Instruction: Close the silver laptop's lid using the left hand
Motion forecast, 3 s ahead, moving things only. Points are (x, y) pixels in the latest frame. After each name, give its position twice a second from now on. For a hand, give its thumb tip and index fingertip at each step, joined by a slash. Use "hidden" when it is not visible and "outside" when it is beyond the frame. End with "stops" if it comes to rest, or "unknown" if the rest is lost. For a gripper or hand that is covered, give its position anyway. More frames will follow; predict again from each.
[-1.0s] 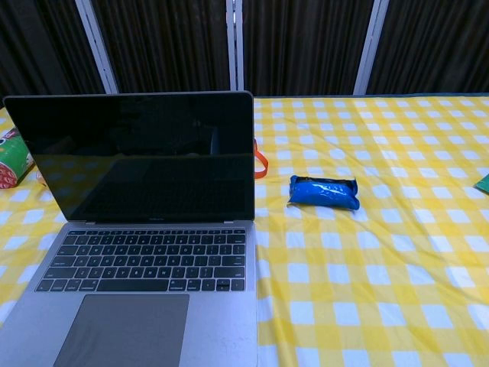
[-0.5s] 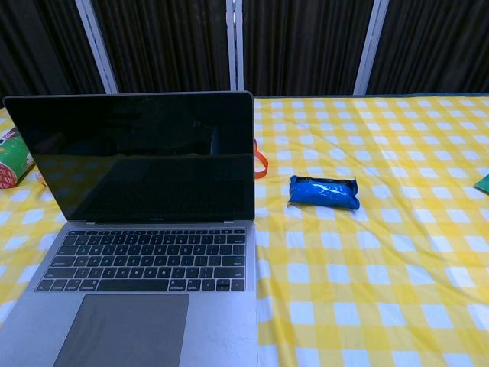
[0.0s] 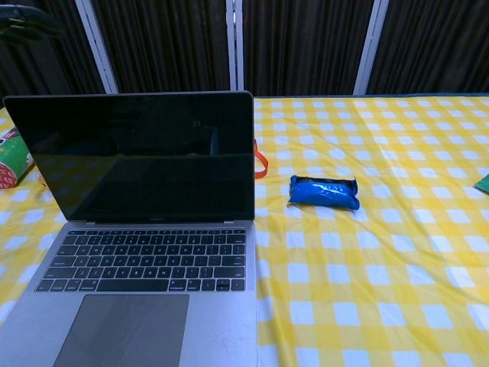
silver laptop: (141, 232) (141, 232) (140, 236) (138, 265) (139, 296) stops
left robot hand: (23, 41)/(63, 34) (46, 67)/(109, 79) (38, 83)/(111, 100) (13, 133)/(90, 160) (13, 201)/(86, 237) (37, 256)/(100, 287) (45, 285)/(103, 313)

